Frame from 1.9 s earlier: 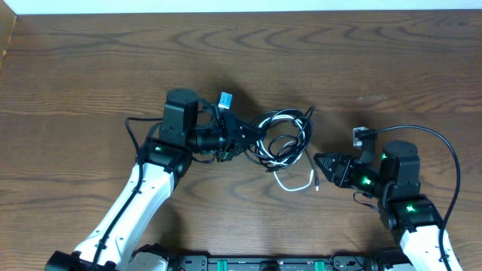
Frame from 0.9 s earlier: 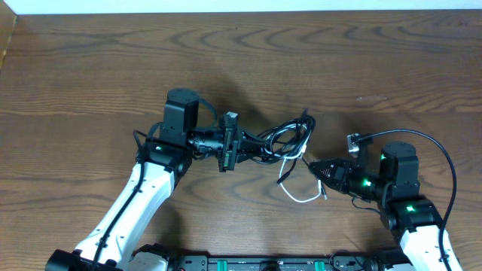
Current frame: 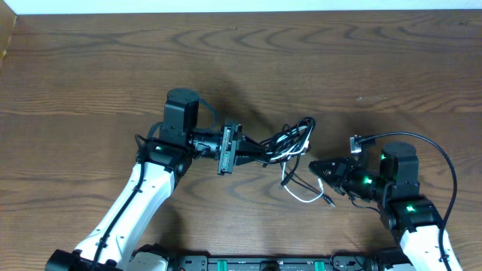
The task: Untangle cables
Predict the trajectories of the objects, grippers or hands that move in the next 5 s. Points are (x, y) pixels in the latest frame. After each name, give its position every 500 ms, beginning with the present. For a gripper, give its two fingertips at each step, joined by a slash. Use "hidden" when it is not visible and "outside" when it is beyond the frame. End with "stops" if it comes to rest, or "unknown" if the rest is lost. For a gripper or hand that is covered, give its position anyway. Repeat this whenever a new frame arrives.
black cable: (292, 147) (291, 147) (280, 132) (273, 122) (286, 132) (291, 140) (299, 139) (295, 132) (279, 139) stops
white cable: (295, 157) (295, 156) (282, 139) (271, 128) (281, 139) (288, 150) (296, 151) (295, 141) (275, 149) (271, 151) (271, 151)
robot's left gripper: (271, 154)/(272, 152) (271, 154)/(272, 152) (263, 133)/(263, 132) (252, 120)/(253, 120) (266, 128)/(267, 128) (285, 145)/(286, 145) (297, 152)/(298, 153) (277, 134)/(278, 135) (269, 136)/(270, 136) stops
robot's right gripper: (311, 165)/(314, 168) (310, 152)/(317, 154) (305, 153)/(313, 148) (308, 145)/(315, 140) (297, 149)/(305, 144) (309, 145)/(318, 145) (315, 144)/(326, 146) (324, 142)/(337, 147) (316, 138)/(332, 140) (298, 149)/(303, 156) (288, 144)/(292, 150)

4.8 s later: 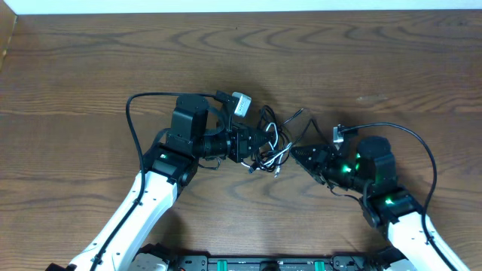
black cable: (276, 141) (276, 141) (275, 140) (274, 139) (271, 142) (271, 141) (269, 141) (268, 141) (268, 140) (270, 138) (266, 140)
white cable: (271, 151) (270, 151) (270, 151) (271, 150) (268, 153) (266, 154) (264, 154) (261, 153) (261, 151) (264, 146) (263, 144)
robot's right gripper: (291, 151)/(296, 157) (287, 142)/(290, 147) (285, 145)/(286, 147) (283, 133)/(283, 133) (284, 132)/(284, 132) (290, 146)/(293, 147) (282, 144)/(284, 147) (276, 138)/(277, 141) (271, 142)/(272, 144) (270, 125)/(270, 125) (277, 134)/(277, 134)

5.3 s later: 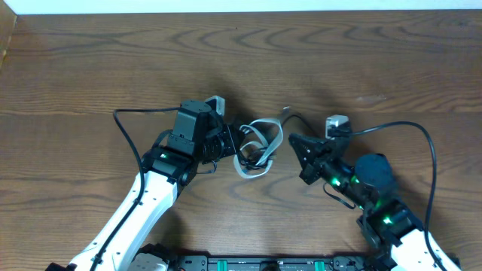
black cable: (258, 145) (255, 142) (259, 142) (264, 143) (267, 143) (266, 144) (265, 142) (270, 143) (274, 146) (276, 157) (276, 157)
white cable: (258, 148) (247, 152) (254, 154) (261, 156) (267, 158) (266, 159) (264, 154) (270, 155) (275, 155) (282, 157) (282, 157)
robot's left gripper: (242, 136)/(243, 135) (241, 134)/(242, 134) (253, 135)/(254, 134) (242, 137)/(242, 135) (243, 140)/(243, 138) (243, 144)/(243, 143) (247, 146)/(247, 145) (253, 151)/(253, 149) (259, 155)/(259, 153) (239, 154)/(246, 133) (234, 154)/(255, 137)
robot's right gripper: (290, 137)/(290, 137) (296, 150)/(300, 150) (275, 167)/(279, 166) (281, 181)/(289, 182) (280, 169)/(288, 167) (282, 159)/(287, 158) (272, 155)/(279, 155) (270, 144)/(280, 142) (302, 147)/(306, 148) (313, 151)/(318, 151) (313, 153)/(320, 156)

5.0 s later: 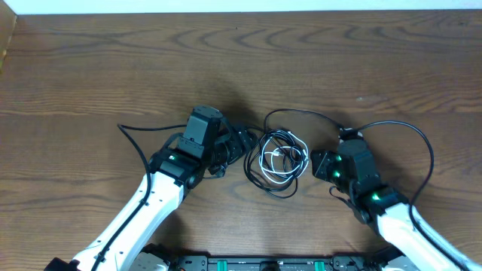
black cable: (276, 157) (276, 157) (275, 156) (277, 157) (287, 160) (287, 160) (289, 158) (294, 145) (292, 128) stops
white cable: (282, 157) (282, 157) (281, 157) (284, 157) (298, 160) (298, 160) (300, 161) (302, 152) (297, 136) stops
robot's left gripper: (234, 154)/(255, 137) (229, 156)/(252, 141) (229, 156)/(252, 141) (229, 156)/(252, 141) (229, 156)/(252, 141) (228, 159)/(251, 144) (227, 159)/(251, 144) (227, 159)/(251, 144) (226, 161)/(250, 146) stops
robot's right gripper: (313, 153)/(320, 156) (307, 145)/(312, 147) (306, 149)/(309, 150) (316, 159)/(316, 159) (331, 104)/(331, 104) (312, 145)/(327, 143) (314, 144)/(314, 144) (314, 110)/(314, 110) (293, 121)/(293, 121) (302, 134)/(324, 133) (281, 136)/(300, 133)

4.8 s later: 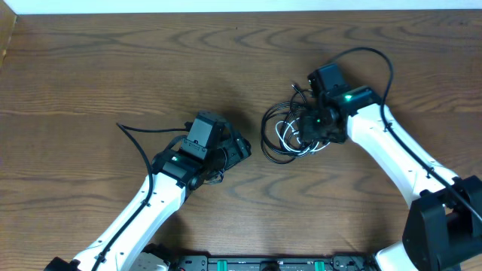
black cable: (290, 129) (290, 130) (291, 132) (291, 132) (291, 133) (291, 134) (282, 132) (272, 130) (270, 137) stops
white cable: (297, 138) (297, 139) (296, 141) (296, 142) (296, 142) (296, 144) (286, 143) (273, 142) (274, 156) (275, 162) (274, 162)
robot's left gripper: (225, 161)/(248, 145) (215, 163)/(239, 147) (206, 166)/(231, 150) (206, 166)/(231, 150) (206, 166)/(231, 150) (206, 167)/(231, 151) (206, 167)/(231, 151) (208, 167)/(233, 150) (231, 155)/(257, 147) (227, 154)/(253, 146) (226, 154)/(253, 146)
robot's right gripper: (298, 133)/(319, 134) (275, 140)/(291, 136) (280, 147)/(281, 147) (275, 139)/(289, 134) (277, 157)/(285, 153) (281, 155)/(281, 155) (261, 131)/(261, 131) (268, 98)/(268, 98) (293, 115)/(302, 113) (295, 150)/(310, 153) (297, 161)/(310, 169)

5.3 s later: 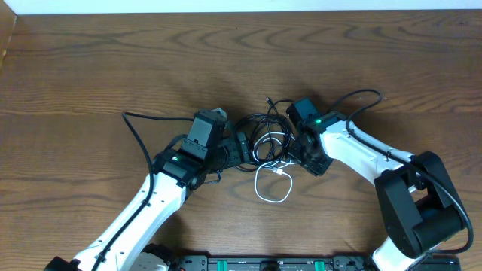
robot's left gripper: (225, 153)/(252, 145) (223, 158)/(250, 149) (222, 161)/(249, 153) (222, 161)/(249, 153) (222, 161)/(249, 153) (222, 161)/(249, 153) (222, 161)/(249, 153) (220, 160)/(247, 152) (219, 163)/(246, 154) stops
robot's right gripper: (297, 160)/(309, 169) (299, 167)/(302, 169) (308, 163)/(308, 163) (322, 123)/(339, 130) (303, 161)/(303, 161) (296, 164)/(300, 173) (302, 166)/(305, 173) (301, 169)/(303, 178) (302, 170)/(304, 176) (297, 170)/(298, 172) (311, 178)/(311, 178)

